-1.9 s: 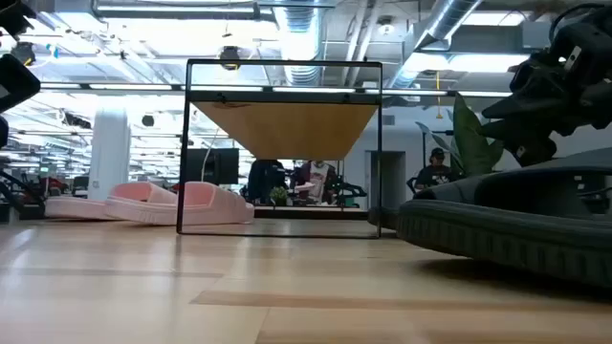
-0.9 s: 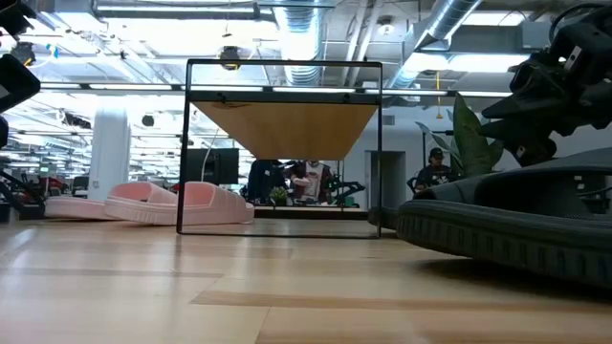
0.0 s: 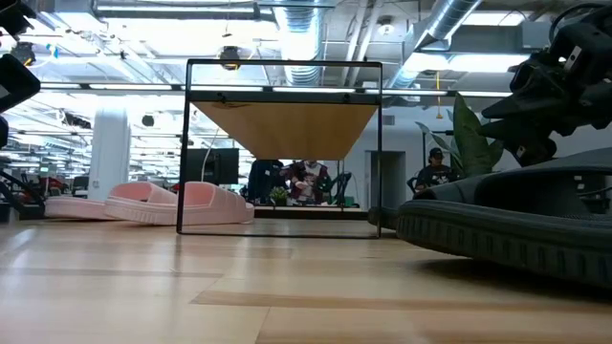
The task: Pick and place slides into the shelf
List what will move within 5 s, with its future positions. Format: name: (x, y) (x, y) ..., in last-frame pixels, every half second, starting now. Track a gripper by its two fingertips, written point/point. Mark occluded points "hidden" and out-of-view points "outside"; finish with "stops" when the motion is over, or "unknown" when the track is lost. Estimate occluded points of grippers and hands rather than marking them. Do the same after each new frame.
robot's right gripper: (486, 120)/(481, 133) (486, 120)/(481, 133) (486, 120)/(481, 134) (486, 120)/(481, 134) (486, 120)/(481, 133) (486, 120)/(481, 133) (479, 106)/(477, 123) (474, 116)/(477, 133) (480, 12)/(475, 31) outside outside

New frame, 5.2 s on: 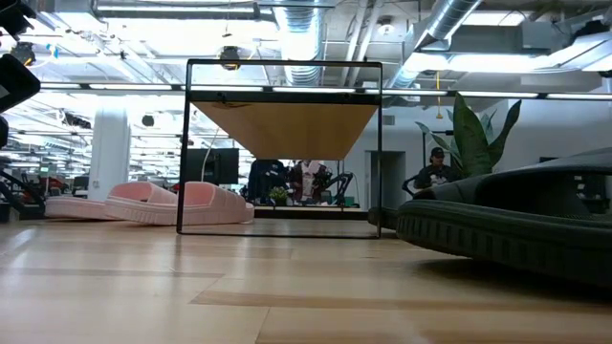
robot's right gripper: outside outside/(552, 12) (598, 21)/(582, 35) (587, 21)/(573, 35) outside outside/(580, 12) (561, 32)/(551, 50) (537, 87)/(539, 102) (503, 98)/(506, 113) (507, 120)/(514, 134) (508, 118)/(516, 133)

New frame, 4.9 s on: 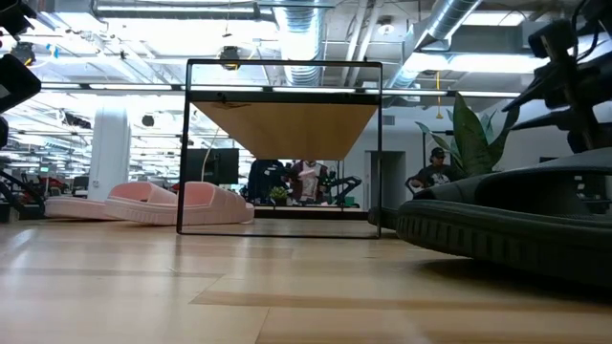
black slide sandal: (474, 209) (474, 209) (474, 209) (474, 209) (474, 209) (474, 209) (474, 209) (473, 206) (472, 204) (472, 198) (475, 179)
robot's right gripper: (506, 114)/(513, 129) (513, 135)/(522, 151) (513, 140)/(523, 156) (496, 143)/(507, 159) (483, 148)/(495, 164) (485, 163)/(499, 179) (476, 169)/(489, 185) (473, 178)/(482, 189) (474, 181)/(475, 182) (468, 164)/(468, 164) (466, 148)/(466, 148)

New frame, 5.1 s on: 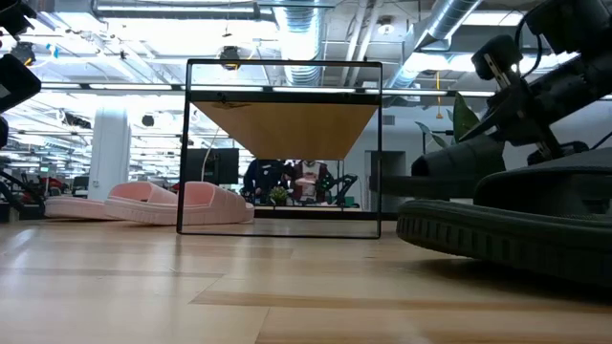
black slide sandal: (475, 175) (477, 125) (468, 81) (436, 60) (404, 46) (371, 55) (340, 62) (319, 76) (312, 86) (313, 101) (312, 113)
robot's right gripper: (466, 144)/(466, 144) (461, 95)/(461, 95) (458, 50)/(458, 50) (433, 24)/(433, 24) (407, 17)/(407, 17) (369, 25)/(369, 25) (345, 30)/(345, 30) (313, 55)/(313, 55) (306, 67)/(307, 67) (308, 72)/(308, 72) (295, 84)/(295, 84)

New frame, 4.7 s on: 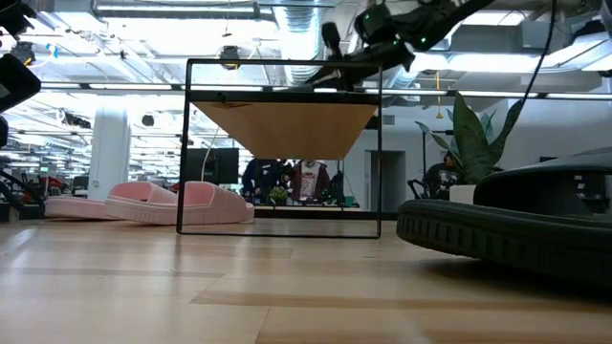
black slide sandal: (315, 109) (310, 116) (316, 119) (316, 119) (314, 119) (313, 118) (313, 120) (312, 124) (311, 130) stops
robot's right gripper: (304, 86)/(304, 86) (295, 90)/(296, 90) (299, 96)/(299, 97) (301, 96)/(301, 97) (297, 94)/(297, 94) (297, 95)/(297, 95) (297, 95)/(298, 96) (296, 93)/(298, 98) (289, 110)/(291, 114) (287, 112)/(289, 117) (296, 116)/(298, 121)

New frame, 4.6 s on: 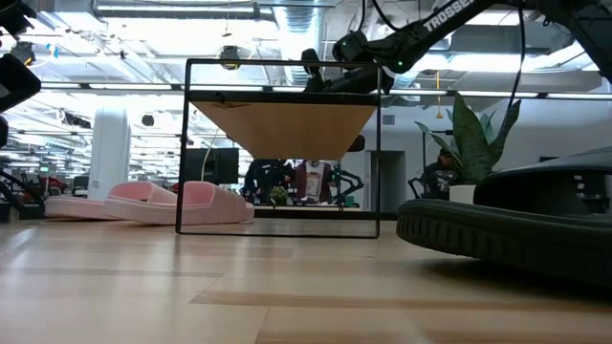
robot's right gripper: (288, 113)/(290, 118) (297, 117)/(299, 121) (295, 112)/(300, 123) (297, 103)/(304, 119) (306, 96)/(313, 110) (337, 99)/(345, 110) (356, 47)/(361, 57) outside outside outside outside

